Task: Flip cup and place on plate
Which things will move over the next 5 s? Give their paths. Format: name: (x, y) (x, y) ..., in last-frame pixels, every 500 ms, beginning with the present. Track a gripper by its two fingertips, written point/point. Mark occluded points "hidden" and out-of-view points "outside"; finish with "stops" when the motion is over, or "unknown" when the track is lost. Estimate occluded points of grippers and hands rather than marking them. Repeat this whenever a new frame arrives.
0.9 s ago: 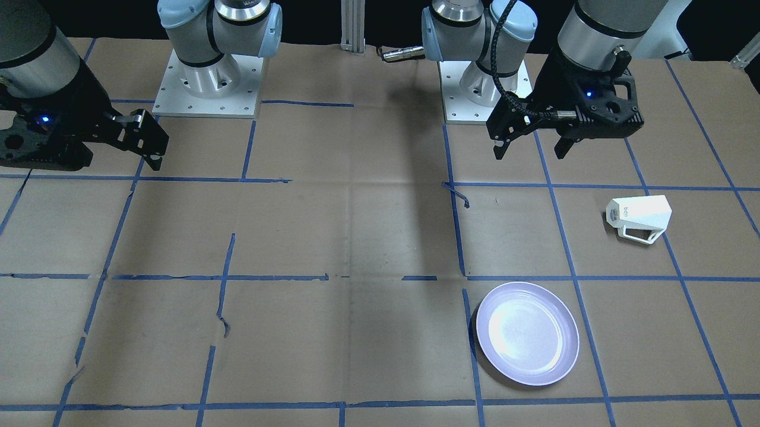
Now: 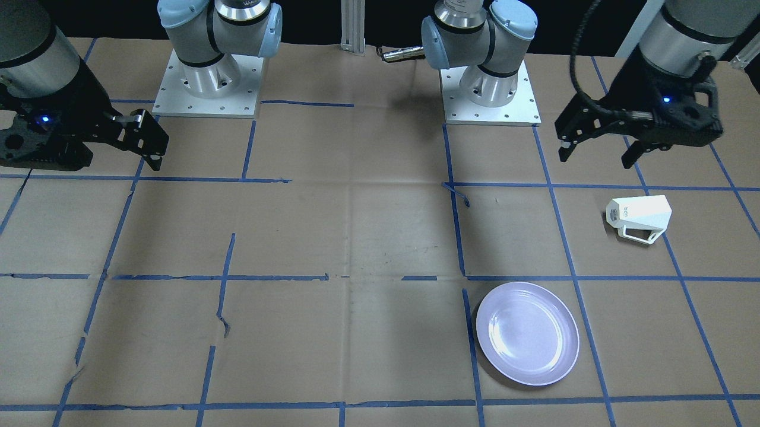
white faceted cup: (639, 217) (639, 217) (639, 217) (637, 217) (635, 216) (636, 216) (640, 216) (644, 217) (637, 234) (603, 287) (575, 299)
robot's left gripper: (637, 164)/(580, 159) (709, 163)/(662, 160) (723, 193)/(690, 182) (699, 216)/(679, 203) (667, 218)/(655, 203) (655, 215)/(648, 202) (647, 212)/(643, 204) (653, 207)/(653, 206) (650, 219)/(649, 219) (596, 271)/(594, 271) (539, 302)/(537, 301)

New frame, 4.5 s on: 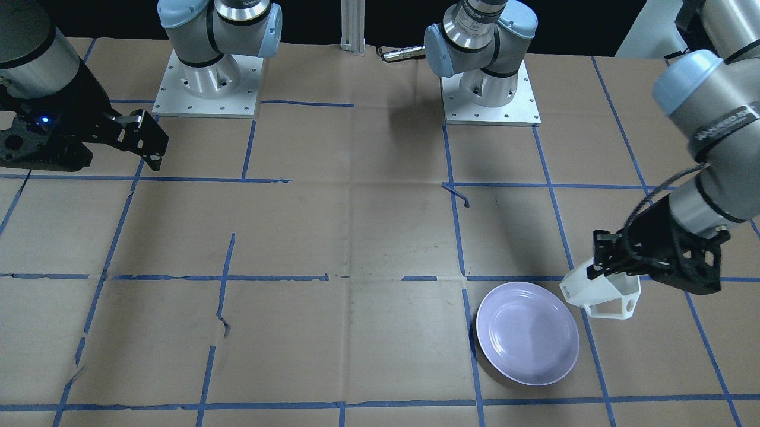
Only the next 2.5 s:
white faceted cup: (601, 289) (574, 299) (547, 309) (526, 316) stops
robot's left gripper: (593, 273)/(591, 273) (538, 303)/(535, 302) (521, 308)/(512, 304) (545, 287)/(505, 277) (549, 209)/(491, 203) (550, 170)/(491, 165)

